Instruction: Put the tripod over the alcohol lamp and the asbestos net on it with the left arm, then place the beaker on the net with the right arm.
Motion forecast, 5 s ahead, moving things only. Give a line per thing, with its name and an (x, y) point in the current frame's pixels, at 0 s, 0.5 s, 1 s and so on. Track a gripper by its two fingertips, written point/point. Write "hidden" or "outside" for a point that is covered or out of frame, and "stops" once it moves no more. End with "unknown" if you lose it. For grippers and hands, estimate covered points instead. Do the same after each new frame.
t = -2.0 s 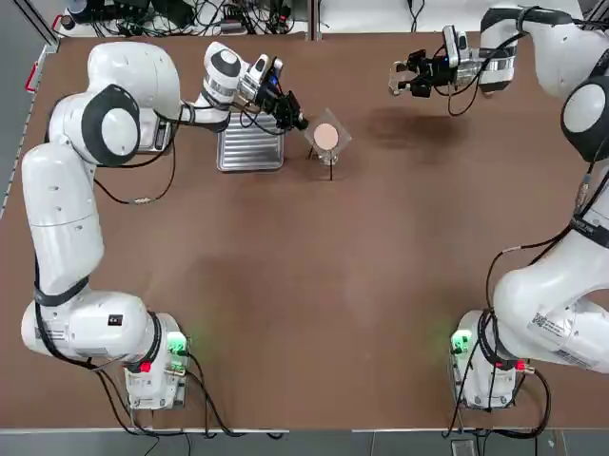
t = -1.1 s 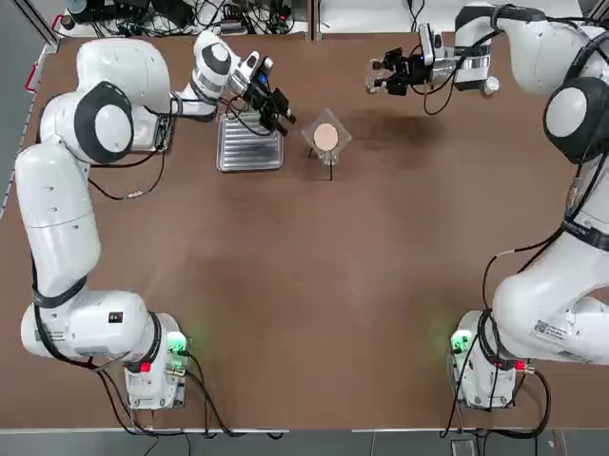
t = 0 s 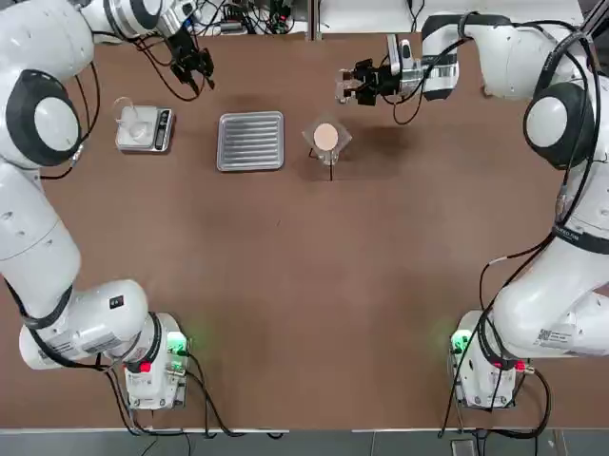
clear glass beaker: (344, 86) (335, 99) (329, 115) (327, 125) stops
left gripper: (212, 87)/(198, 94) (179, 70)/(159, 75) (168, 55)/(141, 58) (158, 38)/(129, 40) (151, 30)/(122, 32) (147, 26)/(118, 28) stops
right gripper: (343, 75)/(344, 93) (334, 87)/(336, 105) (328, 103)/(329, 121) (326, 112)/(327, 131) (325, 114)/(326, 133) (325, 114)/(326, 133) (325, 114)/(327, 134) (326, 111)/(328, 136) (327, 109)/(330, 139) (332, 108)/(334, 136) (339, 102)/(341, 130)

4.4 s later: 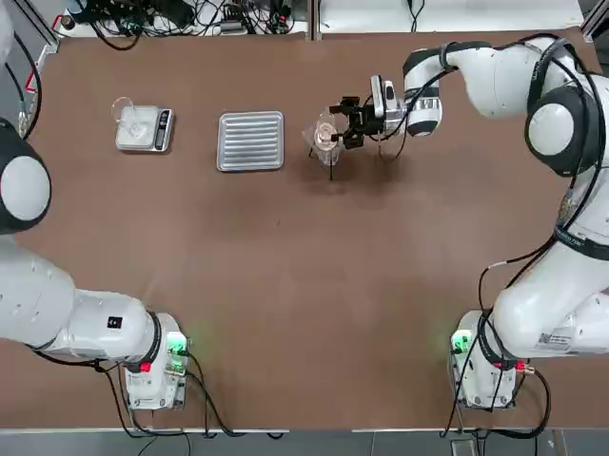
right gripper: (330, 109)/(332, 138) (338, 103)/(339, 131) (345, 97)/(346, 124) (351, 83)/(352, 110) (353, 59)/(354, 85) (361, 32)/(357, 57) (369, 14)/(364, 40) (376, 8)/(371, 35) (395, 5)/(390, 30) outside outside

